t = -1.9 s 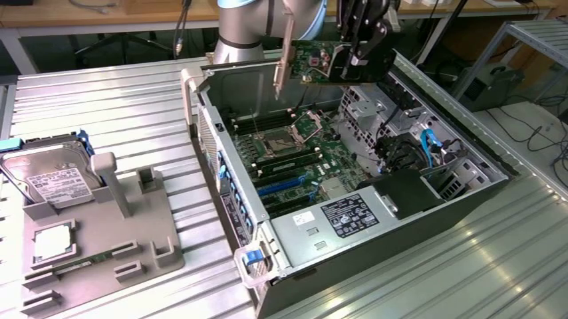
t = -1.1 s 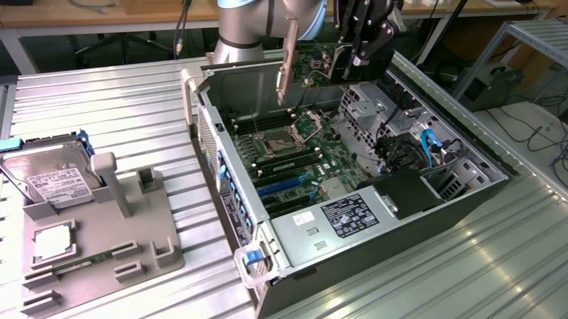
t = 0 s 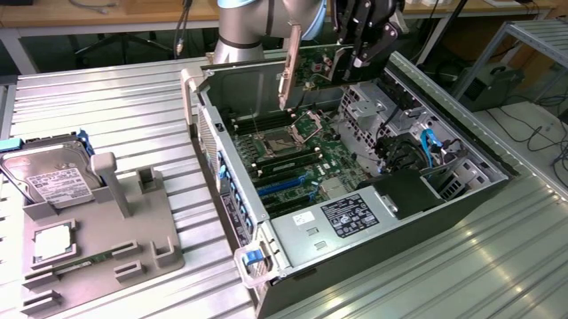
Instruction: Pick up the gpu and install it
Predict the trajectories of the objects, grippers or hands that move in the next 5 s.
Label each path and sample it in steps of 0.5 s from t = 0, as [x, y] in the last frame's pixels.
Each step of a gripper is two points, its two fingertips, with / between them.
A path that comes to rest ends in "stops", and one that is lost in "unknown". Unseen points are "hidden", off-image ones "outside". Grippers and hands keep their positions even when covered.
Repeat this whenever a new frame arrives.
green graphics card with fan: [337, 66] [337, 67] [336, 68] [335, 69] [335, 71] [334, 73] [334, 75] stops
gripper: [342, 70]/[350, 78] [342, 71]/[349, 79] [342, 72]/[349, 80] [341, 73]/[349, 81] [341, 74]/[348, 82] [340, 76]/[348, 84] [339, 79]/[346, 87] stops

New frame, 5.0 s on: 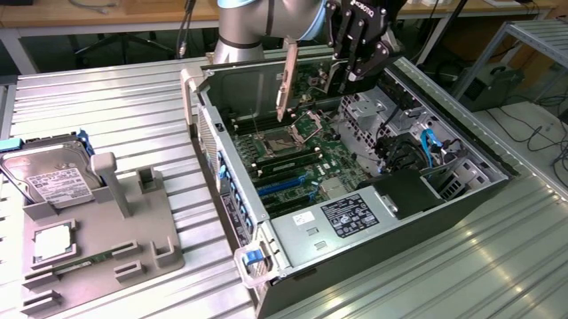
green graphics card with fan: [332, 78] [331, 79] [331, 81] [330, 82] [330, 83] [329, 84] [329, 85] [328, 86] [327, 88] [327, 90] [325, 95]
gripper: [338, 83]/[345, 91] [337, 84]/[344, 92] [337, 85]/[344, 93] [336, 87]/[343, 94] [336, 88]/[343, 96] [336, 89]/[342, 97] [335, 90]/[342, 98] [335, 92]/[341, 100] [334, 93]/[341, 101] stops

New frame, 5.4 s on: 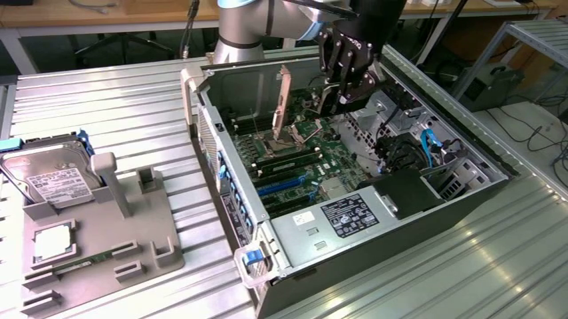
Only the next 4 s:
green graphics card with fan: [324, 99] [322, 104] [320, 109] [319, 114] [317, 118] [316, 119] [315, 121] stops
gripper: [331, 101]/[338, 109] [328, 110]/[334, 118] [327, 114]/[333, 122] [325, 119]/[331, 127] [324, 121]/[329, 129] [323, 123]/[328, 131] stops

